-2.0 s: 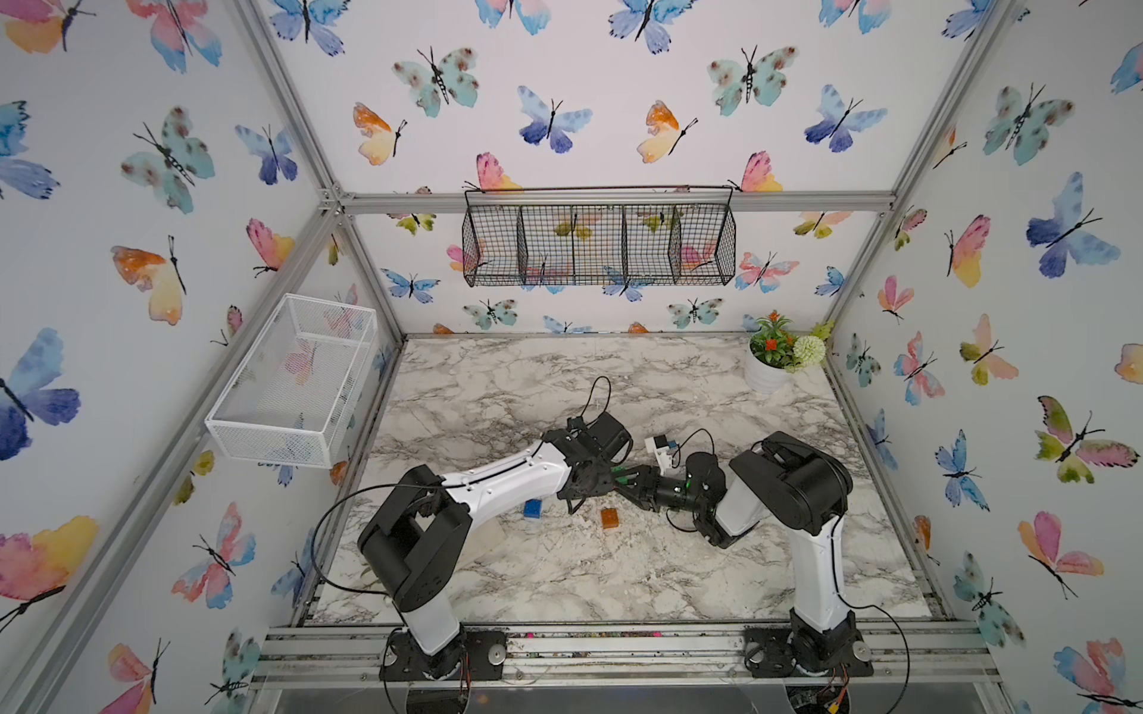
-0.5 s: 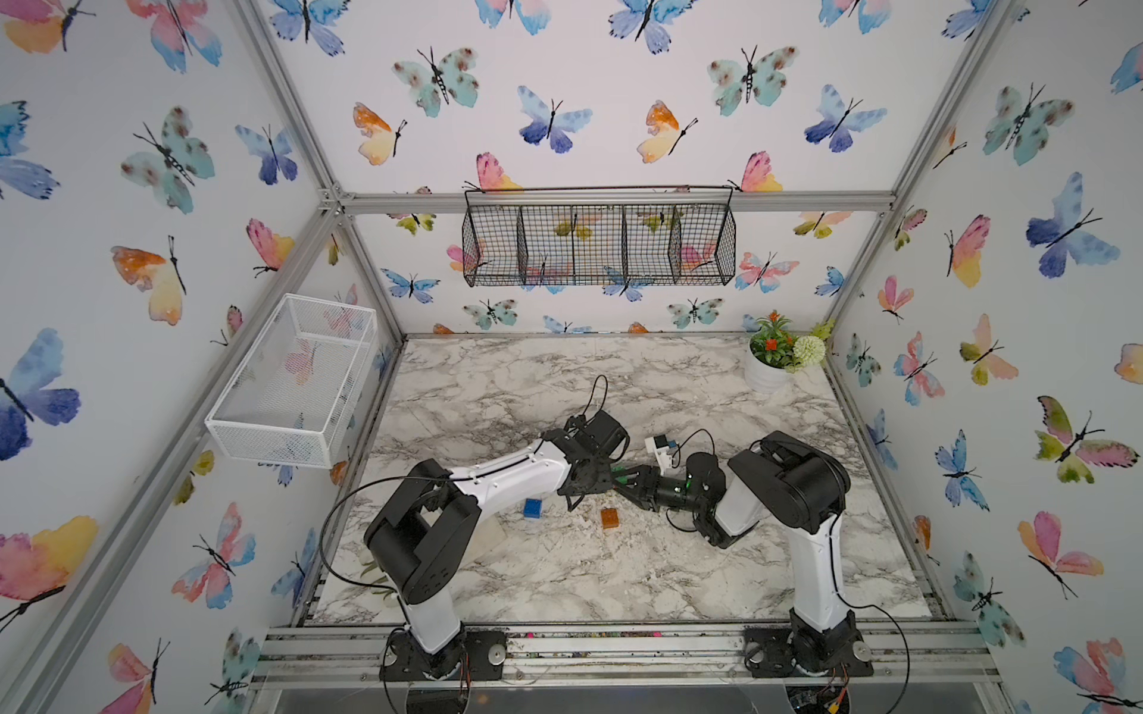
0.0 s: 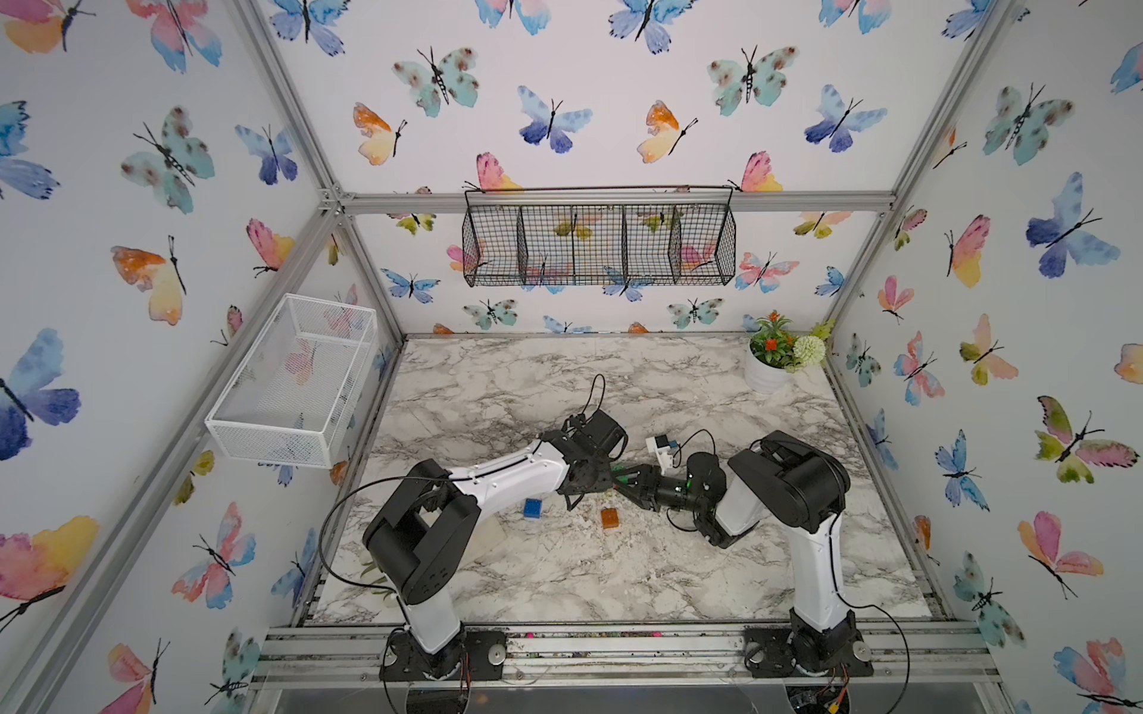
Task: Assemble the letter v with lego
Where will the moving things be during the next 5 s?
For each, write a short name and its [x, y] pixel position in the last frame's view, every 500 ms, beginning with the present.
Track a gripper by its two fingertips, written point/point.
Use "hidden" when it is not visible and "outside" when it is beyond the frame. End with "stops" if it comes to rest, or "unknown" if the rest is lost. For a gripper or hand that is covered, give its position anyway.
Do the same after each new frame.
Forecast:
robot's left gripper: [584, 483]/[598, 481] [559, 453]/[573, 449] [536, 480]/[550, 477] [538, 474]/[559, 469] [541, 470]/[556, 466] [541, 471]/[554, 469] [578, 478]/[592, 475] [582, 483]/[596, 480] [581, 482]/[595, 480] [578, 468]/[591, 466] [579, 468]/[593, 466]

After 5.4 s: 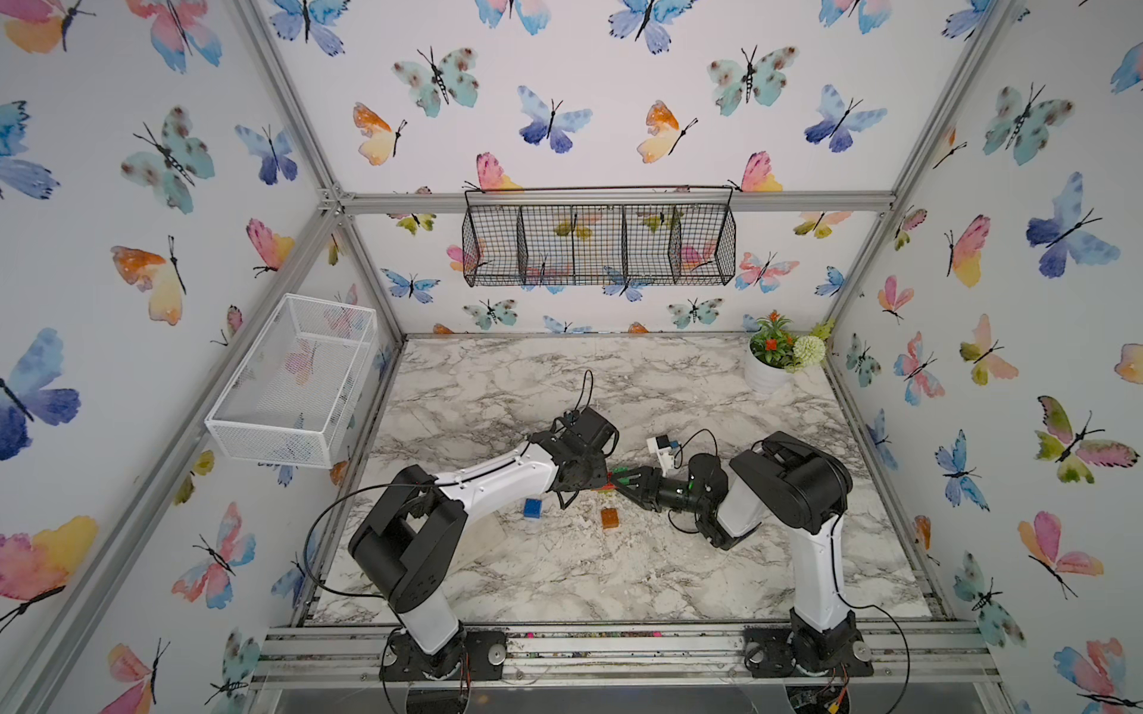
robot's left gripper: [581, 476]/[594, 474] [585, 479]/[598, 477] [584, 479]/[598, 477] [581, 479]/[595, 477] [583, 479]/[597, 478] [584, 480]/[597, 478] [576, 472]/[611, 466] [522, 494]/[564, 480] [509, 503]/[553, 489] [510, 507]/[548, 498] [520, 510]/[546, 504]
robot's right gripper: [610, 479]/[614, 485] [610, 479]/[614, 485] [610, 479]/[614, 485] [610, 479]/[614, 485] [610, 479]/[614, 486] [610, 479]/[614, 486] [610, 479]/[614, 485] [610, 479]/[616, 487] [609, 477]/[619, 487] [610, 466]/[628, 476] [631, 476]/[654, 481]

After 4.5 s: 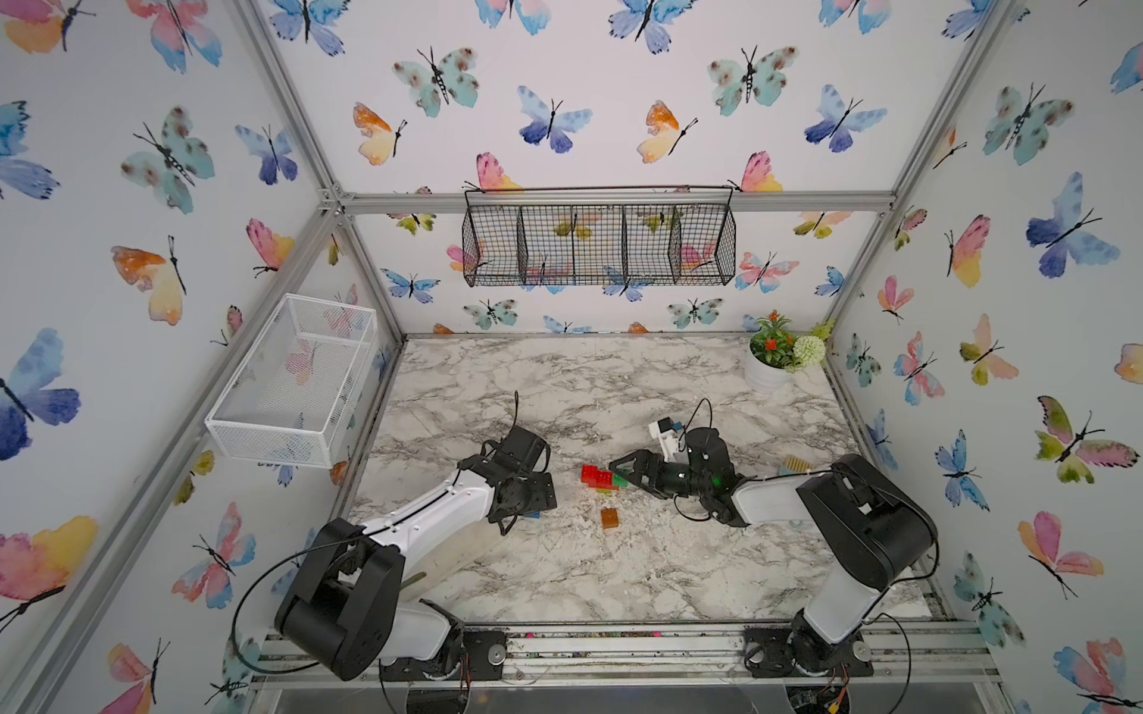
blue lego brick: [532, 507] hidden hidden [580, 519] stops
robot's left gripper: [510, 507]/[548, 498] [520, 510]/[546, 504] [555, 515]/[571, 513] [566, 516]/[601, 512] [521, 482]/[560, 468] [510, 488]/[550, 477] [510, 482]/[550, 472] [506, 482]/[546, 471] stops
robot's right gripper: [610, 466]/[628, 476] [631, 476]/[654, 481] [638, 484]/[662, 487] [643, 491]/[665, 493] [621, 484]/[649, 471] [606, 493]/[629, 470] [601, 492]/[616, 475] [598, 487]/[607, 477] [590, 488]/[598, 481] [589, 494]/[598, 488] [590, 497]/[601, 490]

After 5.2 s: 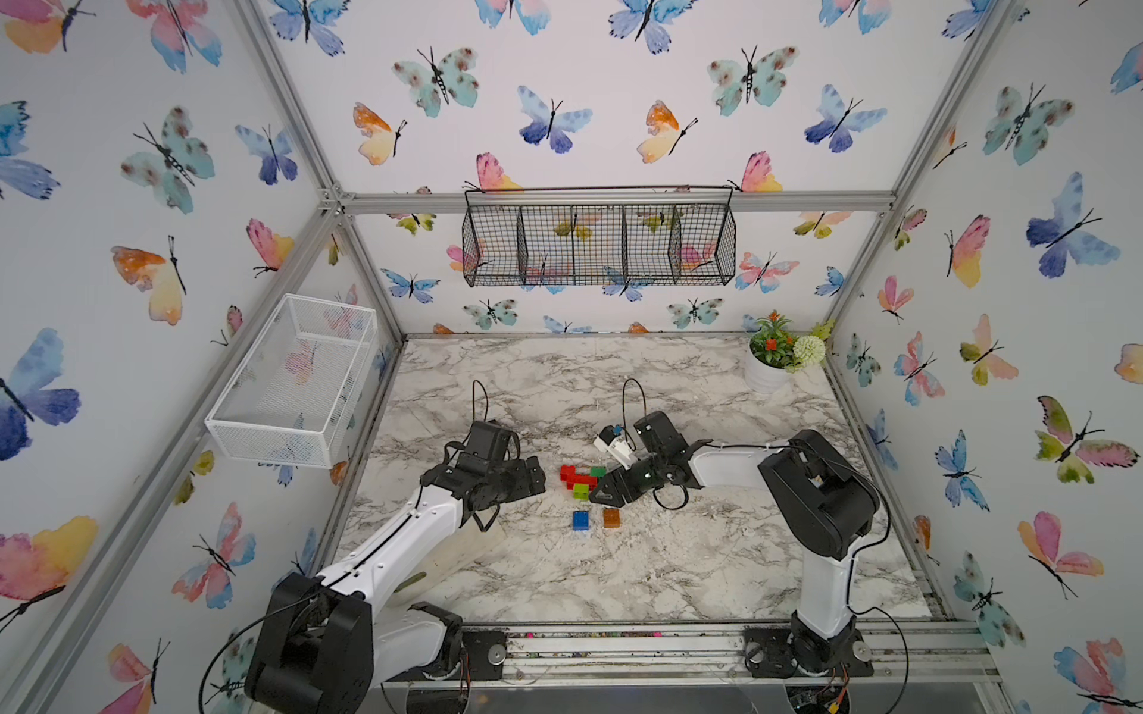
robot's left gripper: [503, 488]/[543, 477] [518, 482]/[549, 470] [534, 490]/[555, 480] [539, 495]/[559, 485] [540, 496]/[560, 486] [544, 492]/[564, 483] [548, 489]/[566, 480] [549, 488]/[567, 479] [543, 484]/[563, 475] [535, 482]/[559, 473] [529, 486]/[559, 476]
robot's right gripper: [590, 498]/[602, 490] [602, 479]/[620, 450] [605, 490]/[606, 450] [592, 491]/[591, 462] [592, 487]/[592, 465] [591, 491]/[590, 470] [590, 493]/[589, 471] [590, 492]/[590, 473] [586, 490]/[586, 472] [584, 492]/[585, 467] [593, 475]/[611, 439]

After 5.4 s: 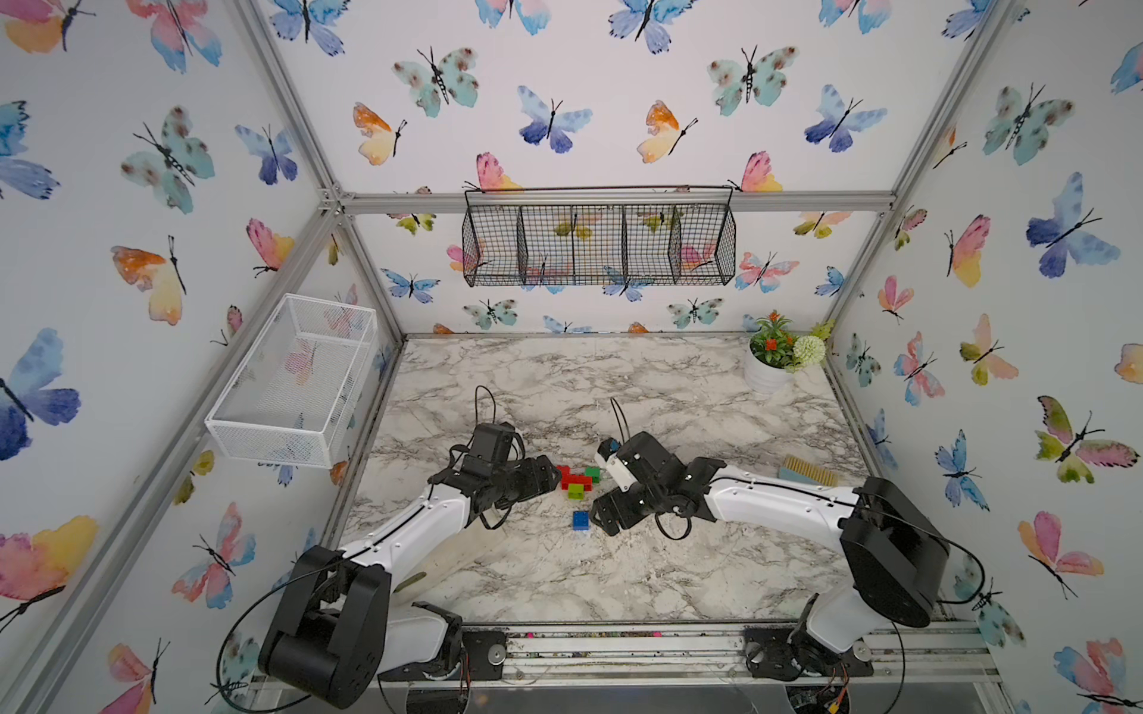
robot's left gripper: [529, 487]/[560, 475] [529, 493]/[560, 480] [535, 491]/[562, 479] [570, 476]/[589, 466] [598, 482]/[609, 477] [602, 484]/[607, 481] [593, 468]/[597, 463] stops
robot's right gripper: [592, 516]/[624, 497] [594, 521]/[620, 511] [602, 525]/[614, 519] [601, 487]/[608, 475] [596, 487]/[596, 471] [597, 491]/[597, 475] [611, 486]/[615, 462] [615, 483]/[623, 453] [602, 487]/[607, 459] [596, 484]/[600, 460] [595, 475]/[598, 462]

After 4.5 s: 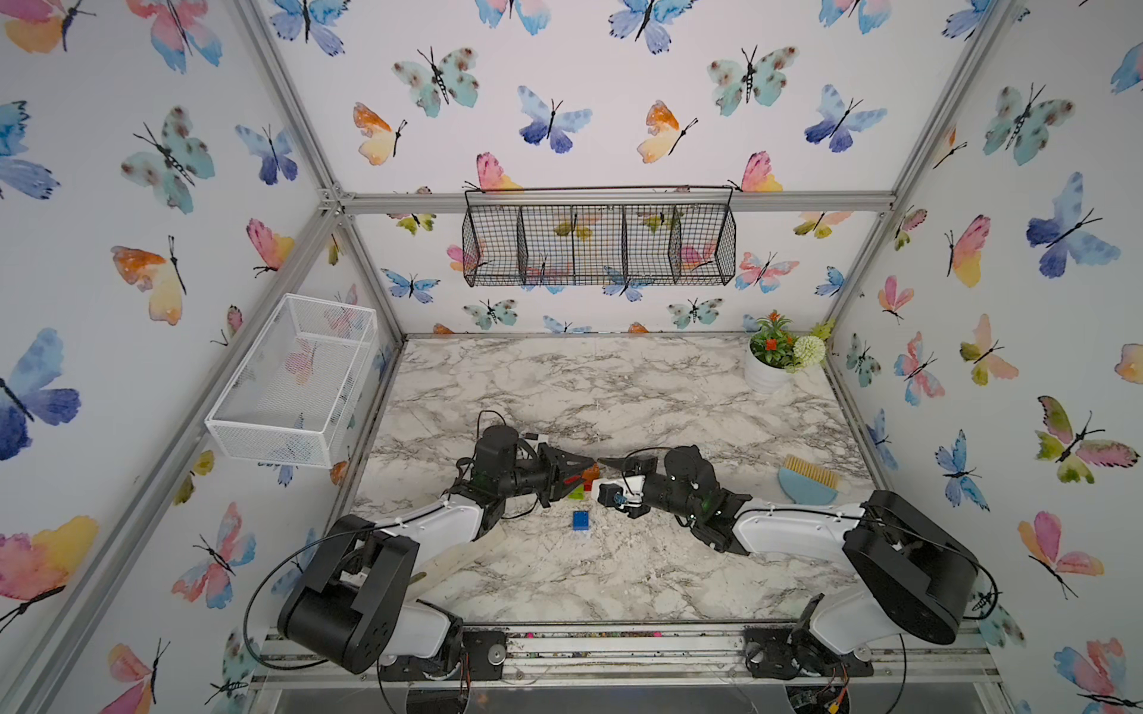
orange lego brick: [589, 473] [591, 469] [597, 466] [602, 462] [605, 463] [603, 464] [600, 459] [600, 457] [604, 453] stops
robot's left gripper: [592, 472]/[594, 463] [592, 469]/[594, 460] [589, 480]/[595, 455] [558, 482]/[571, 460] [545, 501]/[559, 488] [548, 498]/[561, 488] [550, 494]/[562, 484] [553, 491]/[564, 482] [554, 487]/[565, 477] stops
robot's right gripper: [596, 484]/[601, 460] [595, 475]/[598, 462] [594, 476]/[596, 464] [606, 465]/[608, 454] [609, 466]/[611, 457] [606, 469]/[608, 460] [605, 466]/[607, 457] [605, 462]/[607, 454] [608, 458]/[611, 449] stops

